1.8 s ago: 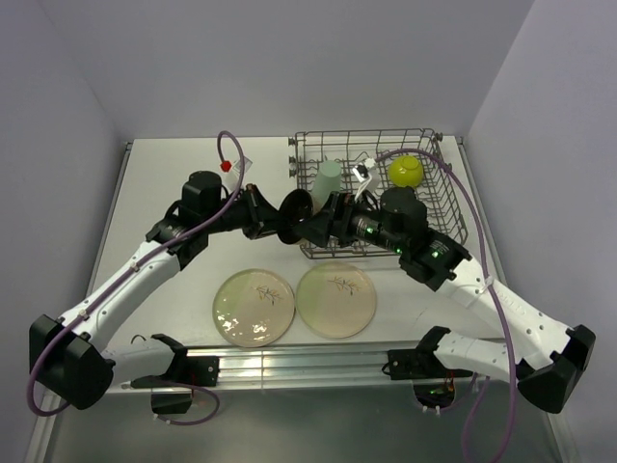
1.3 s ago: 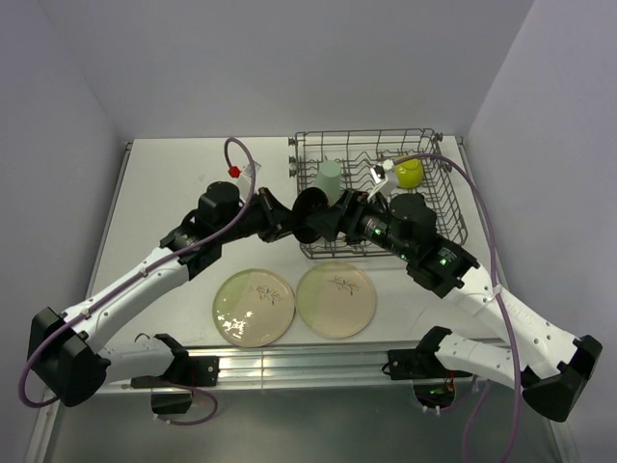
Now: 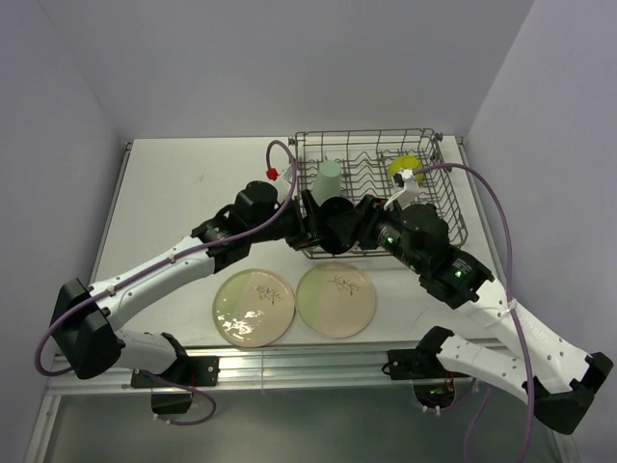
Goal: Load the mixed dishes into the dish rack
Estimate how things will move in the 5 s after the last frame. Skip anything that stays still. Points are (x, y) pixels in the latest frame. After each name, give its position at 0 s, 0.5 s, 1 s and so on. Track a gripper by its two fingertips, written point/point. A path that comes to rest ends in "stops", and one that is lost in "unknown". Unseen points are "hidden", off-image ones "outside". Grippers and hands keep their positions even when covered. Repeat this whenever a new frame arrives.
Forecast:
tan bowl with black interior: (336, 226) (347, 230) (358, 236) (376, 217) (383, 192) (402, 193) (409, 196) stops
robot's left gripper: (330, 239)/(344, 232) (323, 241)/(342, 233) (316, 231)/(337, 223) (290, 226)/(315, 220) (277, 241)/(299, 238) (279, 249)/(299, 249) (284, 251)/(305, 250) (284, 249)/(305, 248) (279, 249)/(299, 246) stops
robot's right gripper: (329, 219)/(346, 221) (339, 224)/(358, 226) (351, 231)/(371, 233) (383, 205)/(409, 210) (410, 190)/(432, 190) (439, 197)/(439, 197) (415, 199)/(427, 198) (391, 194)/(407, 192) (390, 189)/(400, 188) (397, 194)/(397, 194) (393, 189)/(393, 189)

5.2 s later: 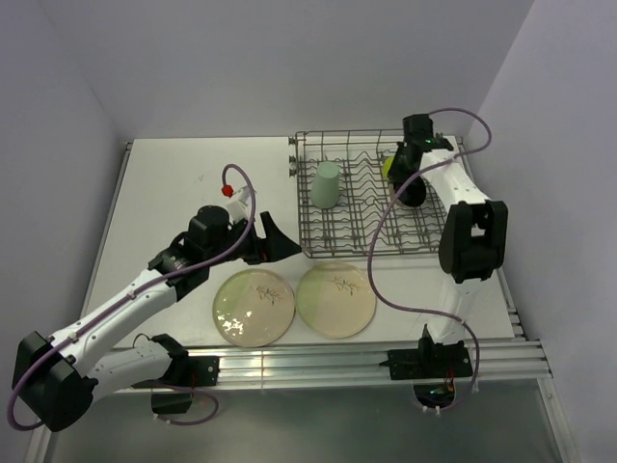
tan bowl with black interior: (407, 193) (392, 197) (389, 198) (391, 199) (401, 203) (403, 201) (395, 199) stops
robot's left gripper: (280, 250)/(300, 248) (281, 251)/(301, 248) (283, 252)/(303, 249) (297, 246)/(318, 244) (293, 245)/(316, 242) (284, 237)/(305, 233) (284, 233)/(299, 229) (294, 229)/(301, 227) (298, 224)/(300, 223) (293, 224)/(310, 219) (303, 221)/(306, 220)

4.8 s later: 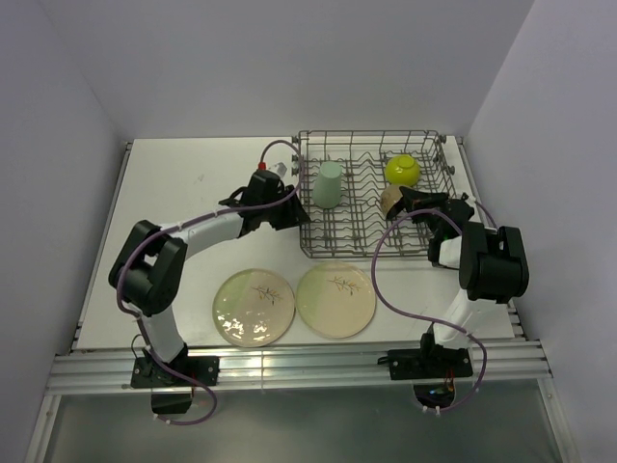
tan bowl with black interior: (394, 202) (396, 195) (398, 192) (400, 198) (405, 205) (407, 203) (406, 202) (399, 205) (401, 207) (407, 211) (411, 220)
robot's right gripper: (402, 188)/(402, 188) (404, 180)/(404, 180) (405, 181)/(405, 181) (406, 188)/(406, 188) (411, 192)/(411, 192) (413, 189)/(413, 189) (413, 188)/(413, 188) (406, 193)/(406, 194) (406, 195)/(406, 203) (422, 204)/(423, 213) (423, 222)/(426, 231)

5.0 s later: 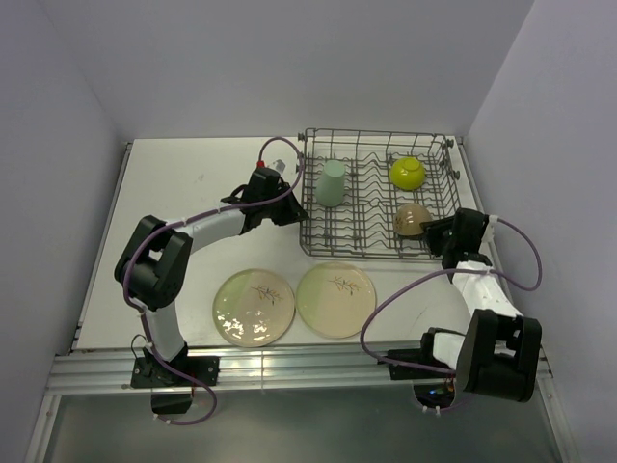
cream and green plate: (254, 308) (254, 308) (254, 308) (254, 308) (254, 308) (254, 308) (254, 308) (249, 306) (241, 289) (237, 270) (235, 263)
robot's left gripper: (305, 218)/(308, 217) (305, 219)/(308, 217) (294, 210)/(314, 202) (268, 219)/(292, 211) (258, 257)/(283, 250) (207, 254)/(231, 239) (202, 262)/(226, 247) (206, 265)/(229, 250) (214, 267)/(232, 254) (233, 281)/(244, 270) (240, 290)/(251, 272)
robot's right gripper: (423, 224)/(426, 234) (424, 233)/(428, 242) (409, 236)/(417, 242) (374, 291)/(383, 295) (341, 305)/(350, 306) (276, 287)/(287, 283) (282, 281)/(291, 276) (278, 282)/(278, 282) (277, 266)/(277, 266) (270, 251)/(270, 251) (269, 250)/(269, 250)

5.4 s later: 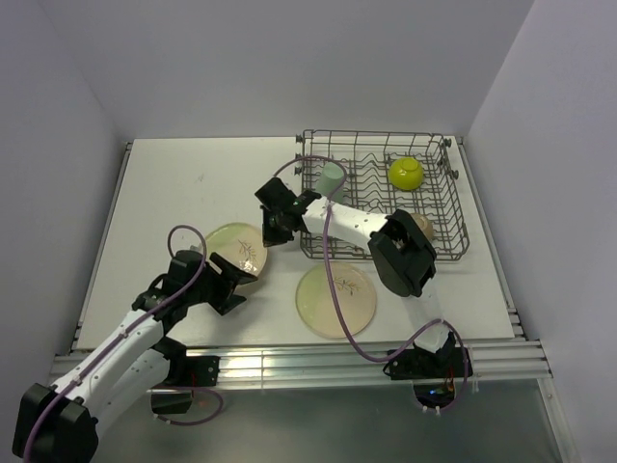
cream and green plate: (232, 255) (231, 256) (230, 258) (229, 259) (230, 259) (235, 253) (232, 253) (225, 241) (240, 240) (259, 253) (267, 259)
robot's left gripper: (244, 298)/(255, 277) (246, 304)/(254, 281) (247, 302)/(252, 278) (244, 297)/(245, 273) (243, 290)/(243, 269) (241, 278)/(241, 275) (236, 281)/(237, 277) (225, 277)/(226, 274) (231, 269)/(232, 266) (243, 287)/(244, 286) (247, 291)/(248, 290)
robot's right gripper: (267, 244)/(267, 244) (267, 247)/(267, 247) (267, 249)/(267, 249) (267, 250)/(267, 250) (267, 253)/(267, 253) (273, 257)/(273, 257) (263, 255)/(273, 256) (257, 246)/(275, 243) (290, 223)/(306, 217) (302, 227)/(310, 219) (293, 232)/(293, 227)

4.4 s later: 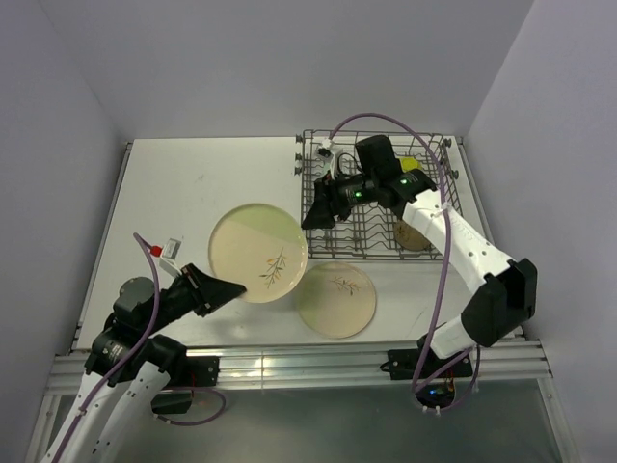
cream and green plate: (258, 253) (266, 258) (270, 264) (270, 273) (271, 250) (314, 189) (343, 143) (367, 131) (379, 151) stops
robot's left gripper: (242, 286)/(243, 285) (247, 291)/(248, 290) (250, 294)/(251, 293) (251, 286)/(257, 288) (243, 281)/(254, 282) (237, 280)/(253, 270) (243, 279)/(261, 268) (244, 271)/(265, 263) (248, 269)/(269, 261) stops
robot's right gripper: (302, 226)/(311, 217) (295, 229)/(296, 223) (291, 238)/(291, 237) (291, 250)/(290, 249) (290, 230)/(290, 229) (336, 174)/(339, 172) (358, 116)/(361, 113) (372, 116)/(375, 112) (376, 139)/(377, 135) (376, 142)/(377, 139) (375, 144)/(376, 140)

